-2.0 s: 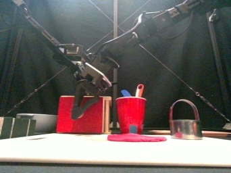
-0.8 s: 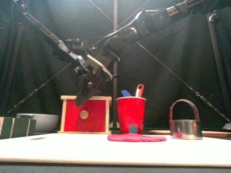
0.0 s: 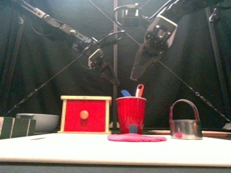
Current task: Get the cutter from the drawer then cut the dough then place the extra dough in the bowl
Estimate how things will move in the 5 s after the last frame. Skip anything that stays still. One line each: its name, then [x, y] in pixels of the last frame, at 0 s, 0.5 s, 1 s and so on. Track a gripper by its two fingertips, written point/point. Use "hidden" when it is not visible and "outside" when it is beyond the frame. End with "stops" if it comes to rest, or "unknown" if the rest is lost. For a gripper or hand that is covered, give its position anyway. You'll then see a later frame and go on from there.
round metal cutter with handle: [186, 123] [186, 123] [186, 123] [186, 123] [179, 118] [155, 105] [136, 113] [134, 117] stops
robot's left gripper: [120, 78]/[120, 78] [130, 62]/[130, 61] [117, 49]/[117, 48] [106, 54]/[106, 53] [102, 59]/[102, 58] [98, 63]/[99, 63] [88, 68]/[88, 67] [86, 69]/[86, 68] [86, 67]/[85, 66] [95, 55]/[93, 50] [112, 50]/[109, 38]
robot's right gripper: [130, 70]/[130, 70] [174, 75]/[166, 82] [183, 92]/[172, 98] [177, 100]/[166, 102] [173, 102]/[169, 102] [144, 82]/[142, 84] [122, 90]/[122, 91] [122, 95]/[122, 96] [121, 94]/[120, 96] [132, 61]/[129, 71] [148, 48]/[138, 64]

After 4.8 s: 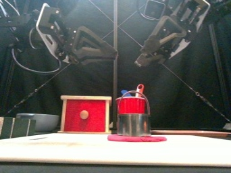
robot's left gripper: [110, 49]/[108, 41] [113, 60]/[110, 41] [114, 81]/[111, 68] [112, 93]/[112, 83] [115, 97]/[115, 88] [120, 102]/[120, 95] [120, 103]/[119, 99] [117, 110]/[115, 107] [115, 115]/[112, 114] [113, 120]/[110, 119] [112, 124]/[108, 123]
robot's right gripper: [141, 44]/[134, 60] [151, 69]/[143, 83] [151, 83]/[143, 97] [150, 86]/[142, 99] [152, 80]/[143, 94] [146, 87]/[139, 100] [144, 97]/[138, 105] [147, 107]/[142, 113] [147, 111]/[143, 115] [150, 117]/[146, 120] [159, 125]/[154, 128]

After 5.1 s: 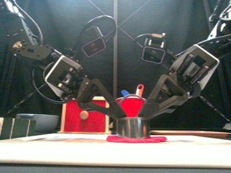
round metal cutter with handle: [133, 121] [134, 121] [134, 122] [134, 122] [134, 122] [135, 122] [141, 121] [145, 119] [145, 119] [145, 119] [141, 119]
flat pink dough: [136, 139] [136, 139] [136, 140] [136, 140] [137, 141] [139, 141] [145, 140] [147, 139] [147, 138] [147, 139] [144, 139]
robot's left gripper: [111, 124]/[107, 124] [111, 129]/[106, 130] [110, 132]/[106, 133] [110, 134]/[105, 135] [109, 136]/[104, 137] [112, 137]/[107, 139] [111, 139]/[107, 140] [114, 130]/[108, 130] [119, 120]/[111, 120] [120, 114]/[112, 114] [117, 109]/[107, 110]
robot's right gripper: [159, 126]/[154, 128] [163, 132]/[158, 133] [163, 133]/[157, 134] [162, 134]/[157, 136] [162, 136]/[157, 137] [162, 142]/[157, 142] [156, 137]/[152, 138] [156, 124]/[153, 125] [153, 119]/[149, 120] [158, 112]/[146, 115] [156, 107]/[144, 111]

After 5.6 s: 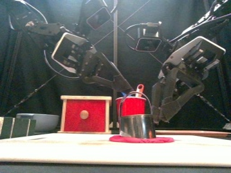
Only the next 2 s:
robot's left gripper: [126, 84]/[118, 82] [107, 92]/[97, 92] [112, 115]/[106, 119] [115, 117]/[110, 121] [117, 125]/[112, 130]
robot's right gripper: [157, 109]/[146, 112] [152, 92]/[142, 99] [140, 72]/[134, 83] [132, 78]/[128, 88] [131, 81]/[127, 91]

